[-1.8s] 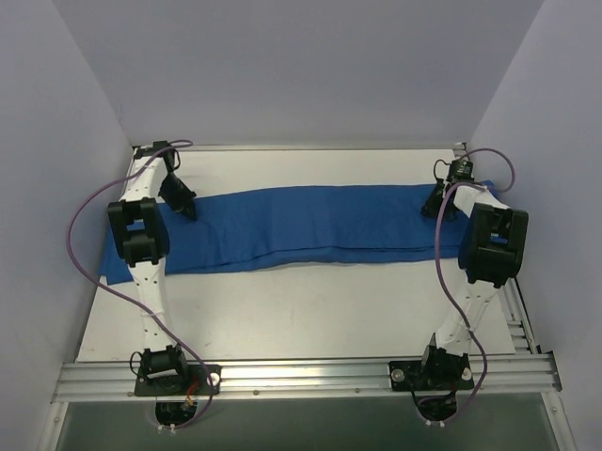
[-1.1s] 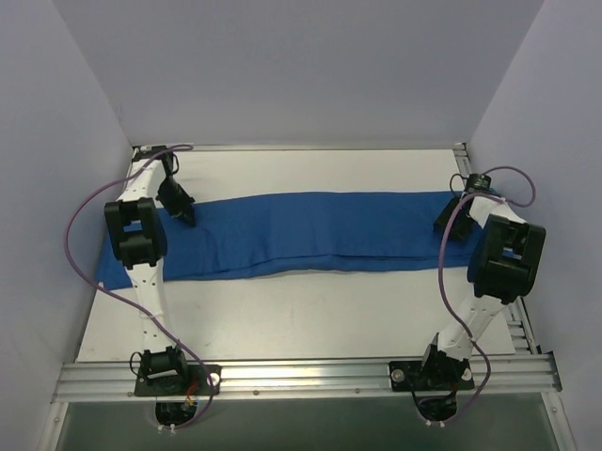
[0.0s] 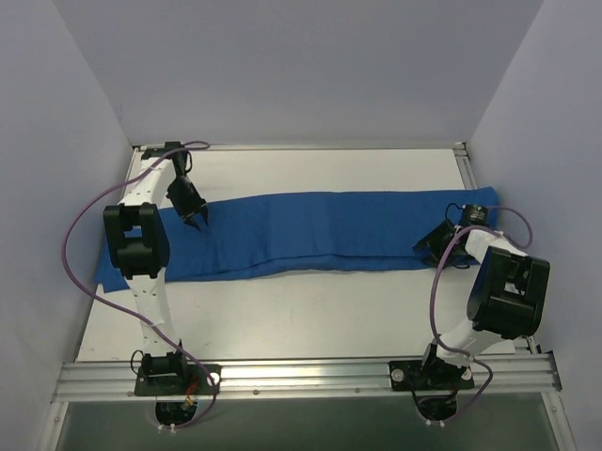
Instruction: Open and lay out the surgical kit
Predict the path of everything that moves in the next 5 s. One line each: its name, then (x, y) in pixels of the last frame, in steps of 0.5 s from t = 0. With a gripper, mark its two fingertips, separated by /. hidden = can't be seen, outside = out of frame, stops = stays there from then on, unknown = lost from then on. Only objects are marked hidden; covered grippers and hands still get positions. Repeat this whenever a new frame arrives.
blue surgical drape: (301, 235) (301, 235) (301, 235) (301, 235) (301, 235) (301, 234) (301, 233) (301, 231) (302, 223) (302, 214) (303, 209)
robot's left gripper: (200, 230)/(208, 225) (209, 237)/(218, 232) (228, 271)/(238, 261) (230, 271)/(239, 258) (223, 276)/(232, 263) (222, 275)/(228, 266) (222, 261)/(222, 261) (213, 224)/(213, 223) (218, 179)/(219, 179) (223, 141)/(223, 141) (221, 140)/(225, 132)
robot's right gripper: (415, 250)/(422, 259) (420, 237)/(421, 238) (413, 224)/(414, 225) (409, 217)/(409, 217) (409, 217)/(409, 217) (409, 217)/(409, 217) (409, 217)/(409, 217) (410, 201)/(410, 201) (405, 161)/(405, 162) (401, 140)/(401, 140) (394, 130)/(403, 137)

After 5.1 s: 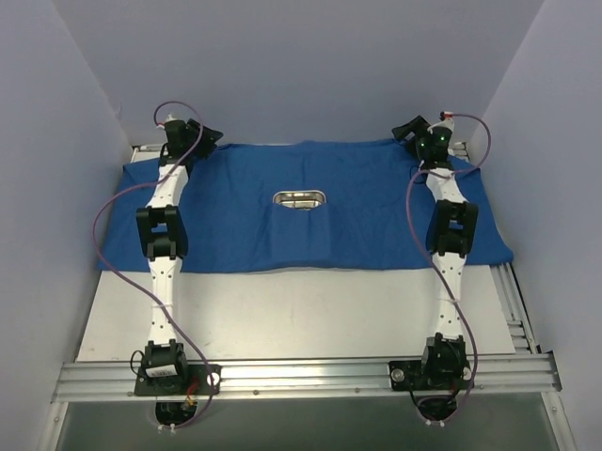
blue surgical drape: (303, 208) (303, 208) (303, 208) (302, 209) (300, 217) (302, 238) (303, 244) stops
steel instrument tray: (300, 225) (300, 225) (300, 225) (299, 226) (297, 235) (301, 256) (302, 263) stops
robot's left gripper: (215, 143)/(221, 132) (205, 144)/(205, 143) (199, 212)/(199, 212) (191, 229)/(191, 229) (188, 242)/(188, 242) (189, 258)/(189, 258) (199, 241)/(199, 241) (202, 228)/(202, 228) stops
robot's right gripper: (393, 129)/(405, 140) (417, 130)/(422, 135) (407, 187)/(407, 187) (408, 206)/(408, 206) (413, 226)/(413, 226) (428, 255)/(428, 255) (455, 199)/(455, 199) (434, 205)/(434, 205) (436, 202)/(436, 202) (444, 192)/(444, 192) (452, 165)/(452, 165)

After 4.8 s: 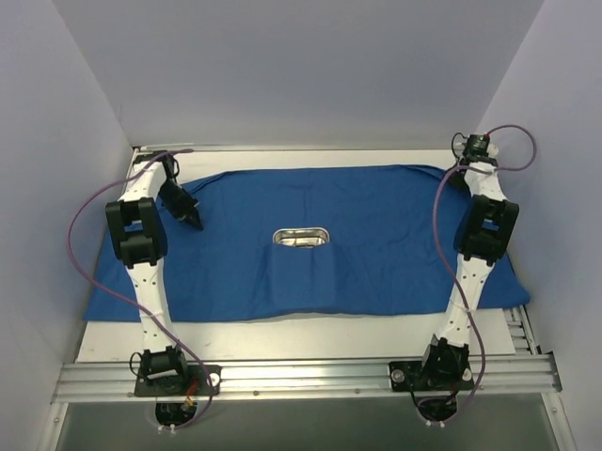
robot's left gripper: (202, 229)/(202, 229) (197, 231)/(197, 231) (186, 223)/(186, 223) (180, 214)/(180, 214) (171, 196)/(171, 196) (173, 198)/(173, 198) (174, 191)/(174, 191) (163, 156)/(163, 156) (161, 147)/(161, 147) (165, 180)/(165, 180) (154, 178)/(154, 178)
robot's right gripper: (451, 182)/(451, 182) (443, 154)/(443, 154) (399, 148)/(399, 148) (373, 227)/(373, 227) (376, 228)/(376, 228) (373, 228)/(373, 228) (372, 228)/(372, 228) (369, 226)/(369, 226) (358, 218)/(358, 218) stops

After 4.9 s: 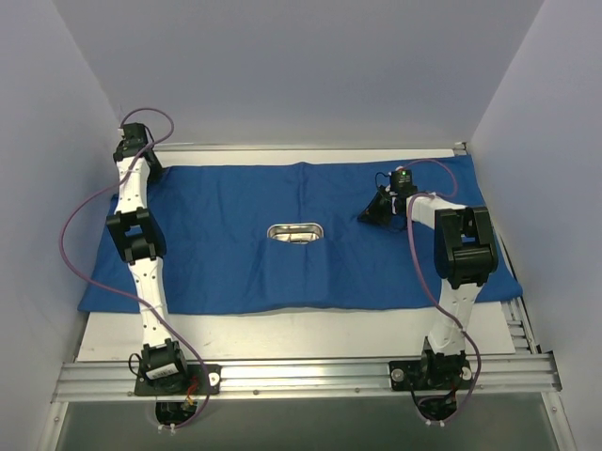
robot's left gripper: (157, 180)/(157, 180) (148, 163)/(152, 162) (170, 182)/(170, 182) (164, 188)/(164, 188) (143, 169)/(143, 169) (160, 145)/(160, 145) (161, 181)/(161, 181) (163, 174)/(163, 174) (142, 154)/(142, 154) (155, 141)/(155, 141) (185, 206)/(185, 206)
robot's right gripper: (359, 220)/(359, 220) (356, 220)/(356, 220) (354, 222)/(354, 222) (354, 223)/(354, 223) (353, 224)/(353, 224) (353, 224)/(353, 224) (352, 226)/(352, 226) (351, 226)/(351, 226) (351, 226)/(351, 226) (353, 222)/(353, 222) (387, 210)/(387, 210)

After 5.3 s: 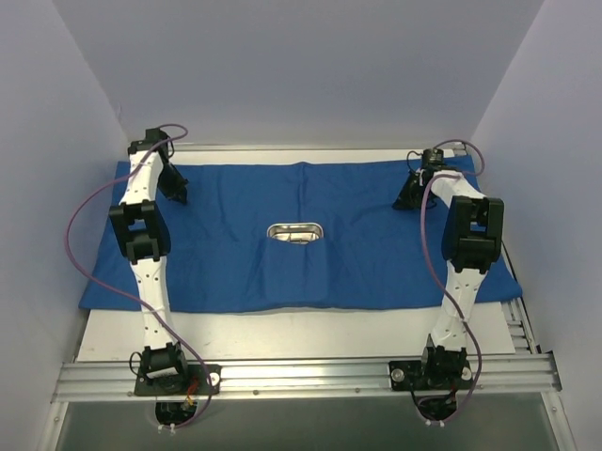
blue surgical drape: (300, 237) (301, 230) (303, 217) (304, 213) stops
steel instrument tray: (295, 259) (297, 252) (299, 238) (301, 233) stops
robot's left gripper: (186, 204)/(186, 204) (191, 196)/(191, 196) (197, 178)/(197, 178) (184, 174)/(184, 174) (187, 172)/(188, 168) (183, 163)/(186, 159) (210, 211)/(213, 209) (209, 209)/(212, 207) (205, 208)/(208, 206) stops
robot's right gripper: (394, 207)/(394, 207) (395, 197)/(395, 197) (395, 180)/(395, 180) (397, 175)/(397, 175) (396, 164)/(400, 169) (418, 150)/(434, 168) (455, 191)/(468, 203) (445, 196)/(453, 203) (440, 203)/(447, 210) (440, 209)/(443, 212) (441, 211)/(442, 211)

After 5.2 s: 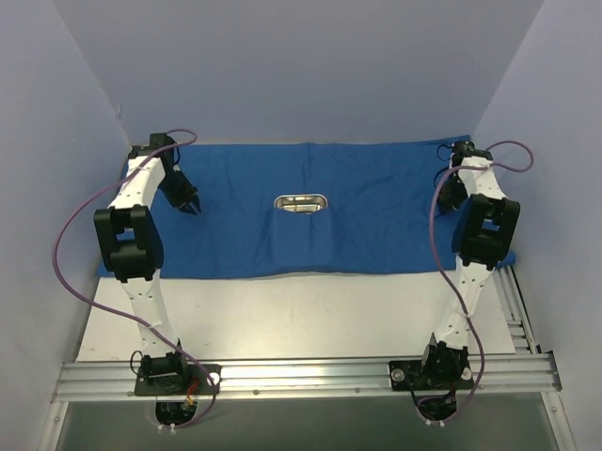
robot's left gripper: (196, 214)/(200, 211) (185, 220)/(191, 215) (183, 214)/(189, 209) (180, 216)/(185, 210) (183, 216)/(183, 215) (182, 216)/(182, 216) (177, 214)/(178, 214) (173, 209)/(179, 203) (174, 215)/(181, 209) (175, 217)/(181, 211) (177, 217)/(177, 217)
robot's right gripper: (440, 212)/(441, 212) (431, 209)/(431, 209) (428, 217)/(428, 217) stops

